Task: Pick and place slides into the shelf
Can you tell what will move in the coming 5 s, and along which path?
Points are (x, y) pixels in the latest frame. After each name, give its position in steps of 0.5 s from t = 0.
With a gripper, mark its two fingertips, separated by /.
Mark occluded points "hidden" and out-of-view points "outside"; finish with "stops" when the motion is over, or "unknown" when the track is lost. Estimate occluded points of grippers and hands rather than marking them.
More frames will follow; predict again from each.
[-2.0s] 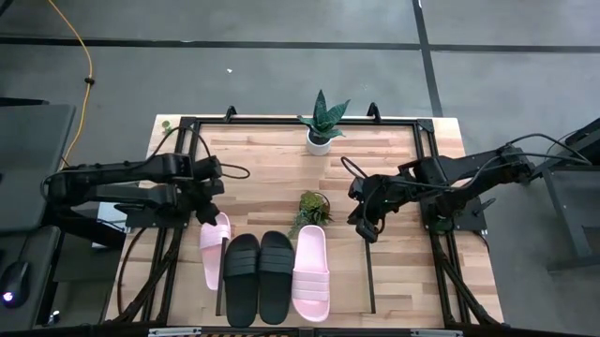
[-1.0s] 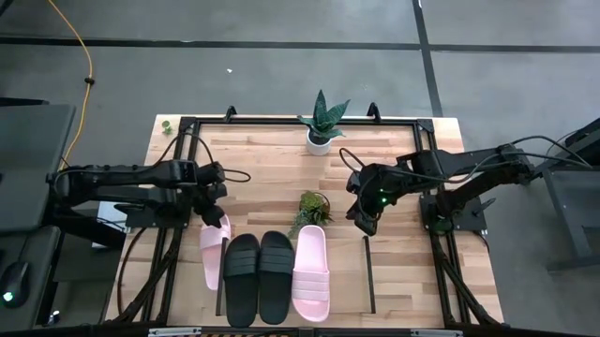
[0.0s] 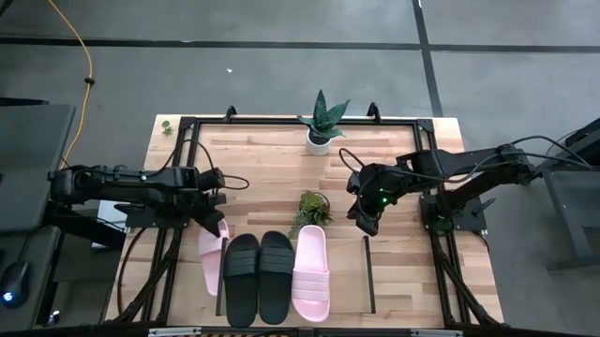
pink slide sandal: (214, 255) (215, 255) (216, 255) (218, 248) (217, 238) (217, 195) (223, 162) (236, 125) (265, 110) (301, 97) (330, 101)
robot's left gripper: (215, 235)/(218, 237) (220, 236)/(220, 237) (220, 236)/(221, 236) (227, 228)/(228, 228) (222, 217)/(222, 217) (222, 188)/(222, 188) (219, 154)/(219, 154) (222, 117)/(222, 117) (242, 102)/(242, 102) (269, 86)/(269, 86) (296, 88)/(296, 88)
robot's right gripper: (348, 218)/(349, 215) (348, 217)/(349, 214) (348, 217)/(349, 214) (348, 216)/(348, 213) (348, 215)/(348, 212) (347, 215)/(348, 212) (346, 204)/(348, 201) (356, 169)/(358, 166) (377, 148)/(381, 142) (380, 140)/(376, 134) (373, 137)/(370, 130)

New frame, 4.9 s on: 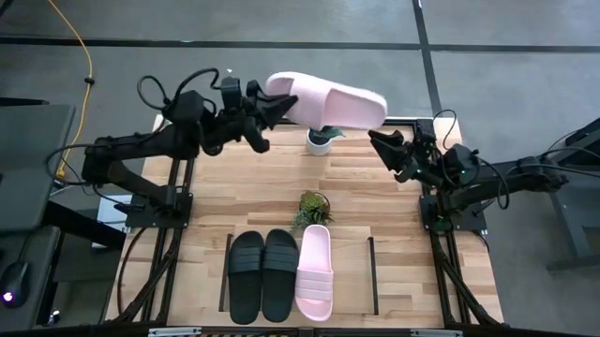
pink slide sandal: (326, 101) (347, 101) (353, 107) (360, 110) (370, 105) (381, 99) (375, 133) (364, 157) (358, 173) (356, 191) (354, 209)
robot's left gripper: (296, 93)/(296, 93) (315, 96)/(315, 96) (320, 101)/(320, 101) (326, 109)/(326, 109) (326, 110)/(326, 111) (329, 115)/(332, 121) (307, 135)/(306, 141) (296, 148)/(295, 152) (293, 158)/(292, 161) stops
robot's right gripper: (371, 139)/(368, 132) (373, 135)/(370, 126) (381, 132)/(377, 121) (384, 127)/(380, 118) (383, 124)/(382, 120) (407, 109)/(407, 107) (408, 127)/(407, 125) (383, 150)/(383, 149) (376, 155)/(375, 155) (367, 167)/(366, 168) (359, 185)/(359, 185)

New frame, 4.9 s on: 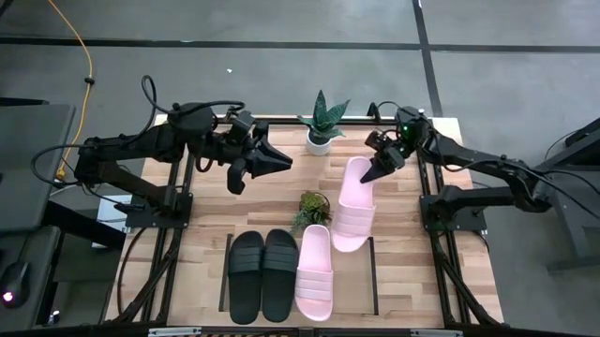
pink slide sandal: (354, 205) (352, 227) (354, 242) (350, 230) (356, 220) (359, 229) (359, 235) (358, 245) (355, 254) (352, 259) (353, 261)
robot's right gripper: (360, 181)/(360, 182) (356, 201)/(356, 201) (356, 217)/(355, 217) (352, 205)/(351, 205) (362, 199)/(361, 199) (364, 207)/(363, 206) (362, 210)/(361, 209) (361, 223)/(361, 222) (354, 233)/(353, 232) (353, 236)/(352, 235) (354, 238)/(353, 237)

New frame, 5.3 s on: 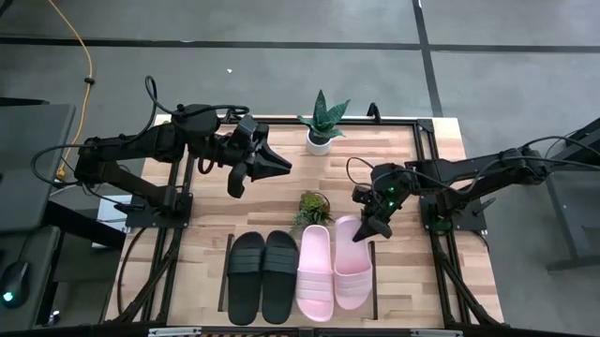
robot's right gripper: (354, 241)/(354, 240) (356, 244)/(356, 242) (354, 245)/(354, 244) (354, 247)/(354, 246) (354, 247)/(353, 243) (355, 246)/(355, 241) (355, 242)/(355, 236) (355, 239)/(356, 233) (356, 241)/(357, 234) (360, 236)/(360, 228) (358, 222)/(359, 214)

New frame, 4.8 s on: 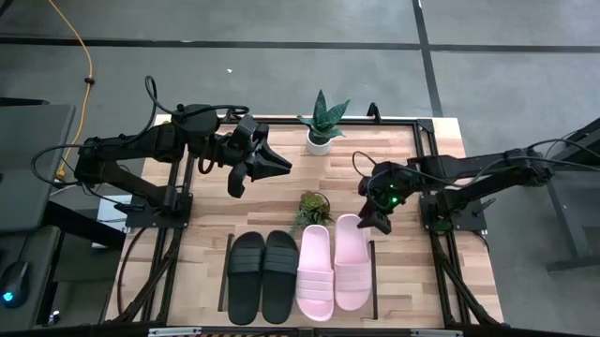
pink slide sandal: (352, 262) (352, 261) (352, 261) (352, 264) (352, 267) (352, 271) stops
robot's left gripper: (292, 167)/(290, 171) (292, 167)/(290, 171) (291, 168)/(290, 172) (291, 170)/(290, 174) (291, 171)/(289, 175) (291, 171)/(289, 175) (291, 171)/(289, 175) (291, 171)/(289, 175) (291, 171)/(289, 175) (289, 174)/(288, 178) (280, 182)/(280, 186)
robot's right gripper: (358, 227)/(358, 219) (355, 212)/(357, 204) (350, 200)/(350, 199) (345, 206)/(345, 206) (348, 219)/(348, 219) (346, 220)/(346, 220) (347, 221)/(347, 221) (348, 228)/(348, 228) (344, 215)/(344, 215) (329, 213)/(329, 213) (338, 198)/(338, 198)

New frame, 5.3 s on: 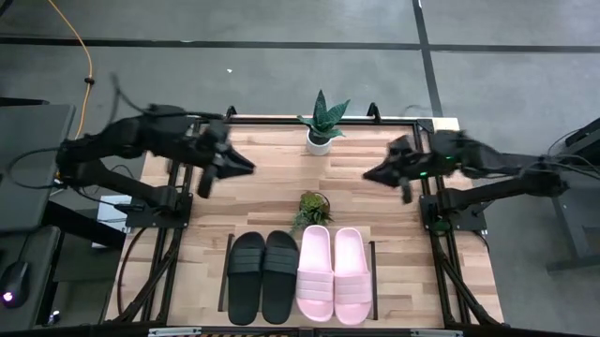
robot's left gripper: (258, 169)/(257, 172) (225, 142)/(225, 143) (237, 156)/(237, 156) (234, 163)/(234, 163) (240, 170)/(240, 170) (235, 176)/(235, 176) (230, 176)/(230, 176) (229, 175)/(229, 175) (237, 192)/(237, 192) stops
robot's right gripper: (361, 178)/(361, 178) (407, 148)/(407, 148) (391, 159)/(391, 159) (392, 162)/(392, 162) (392, 161)/(392, 161) (392, 161)/(392, 161) (392, 160)/(392, 160) (392, 160)/(392, 160) (392, 164)/(392, 164) (399, 166)/(399, 166) (411, 164)/(411, 164)

